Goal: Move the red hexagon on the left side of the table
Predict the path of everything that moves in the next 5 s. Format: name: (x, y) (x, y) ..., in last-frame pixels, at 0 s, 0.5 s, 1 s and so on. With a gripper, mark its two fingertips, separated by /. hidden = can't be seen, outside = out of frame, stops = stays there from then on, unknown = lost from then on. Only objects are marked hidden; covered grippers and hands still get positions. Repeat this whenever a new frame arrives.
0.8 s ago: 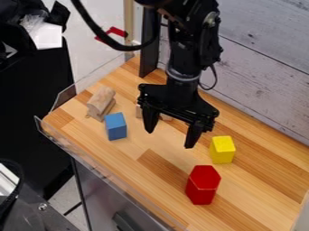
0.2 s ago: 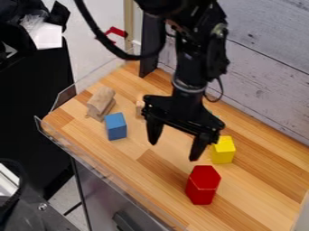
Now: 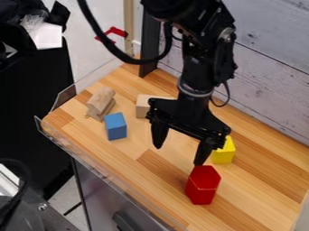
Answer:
red hexagonal block: (203, 185) (203, 185) (203, 185) (203, 185) (203, 185) (203, 185) (202, 185) (200, 184) (196, 179) (197, 158) (205, 152)
black robot gripper: (158, 148)/(198, 164) (169, 153)/(209, 173) (178, 159)/(219, 181) (185, 166)/(227, 186) (187, 177)/(230, 196) (184, 178)/(227, 195) (181, 182)/(222, 197) (179, 189)/(216, 202) (176, 186)/(212, 198) (176, 167)/(213, 178) (184, 160)/(221, 173)

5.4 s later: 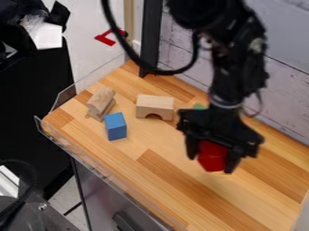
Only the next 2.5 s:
red hexagonal block: (213, 152) (172, 139) (168, 142) (164, 144) (163, 146) (162, 148)
black robot gripper: (192, 159)/(228, 173) (153, 149)/(188, 156) (150, 151)/(184, 158) (146, 153)/(179, 160) (143, 153)/(178, 160) (141, 152)/(178, 160)

